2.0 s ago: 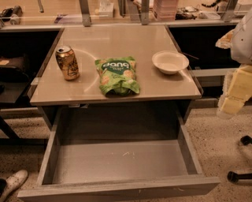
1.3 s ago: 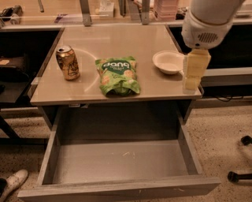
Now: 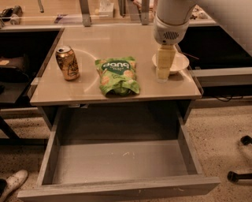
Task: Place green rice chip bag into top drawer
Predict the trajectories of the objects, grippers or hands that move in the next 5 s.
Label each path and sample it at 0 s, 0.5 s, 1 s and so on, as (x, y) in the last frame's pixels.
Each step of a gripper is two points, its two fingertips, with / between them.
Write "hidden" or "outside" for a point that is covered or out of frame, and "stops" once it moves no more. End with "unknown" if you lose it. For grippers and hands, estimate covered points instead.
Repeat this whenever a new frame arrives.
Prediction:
robot gripper with yellow fingers: (162, 81)/(159, 32) (146, 81)/(143, 33) (138, 80)/(133, 31) (136, 81)/(129, 34) (132, 86)/(121, 41) (131, 88)/(122, 47) (128, 91)/(123, 51) (126, 94)/(123, 55) (123, 95)/(122, 58) (122, 94)/(122, 65) (121, 92)/(122, 71)

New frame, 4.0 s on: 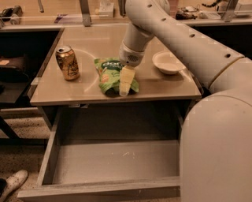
green rice chip bag: (117, 75) (116, 75) (116, 74) (116, 73) (116, 72) (119, 73) (124, 78) (126, 83) (132, 92) (141, 106) (147, 117)
robot gripper with yellow fingers: (123, 95)/(122, 58) (122, 94)/(122, 65) (121, 92)/(122, 71) (121, 90)/(121, 76) (121, 87)/(121, 77) (123, 85)/(123, 78) (128, 88)/(128, 82) (131, 93)/(131, 86) (136, 103)/(136, 95) (144, 118)/(144, 110) (148, 130)/(148, 122)

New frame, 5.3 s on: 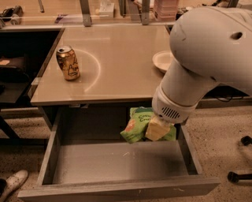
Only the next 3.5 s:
green rice chip bag: (149, 124) (145, 138) (140, 146) (134, 149) (128, 147) (123, 143) (121, 142) (120, 144)
robot gripper with yellow fingers: (150, 137)/(150, 129) (145, 151)/(145, 143) (140, 158)/(140, 150) (135, 162)/(135, 153) (128, 159)/(129, 151) (123, 154)/(124, 147) (122, 154)/(122, 147) (121, 155)/(122, 146)

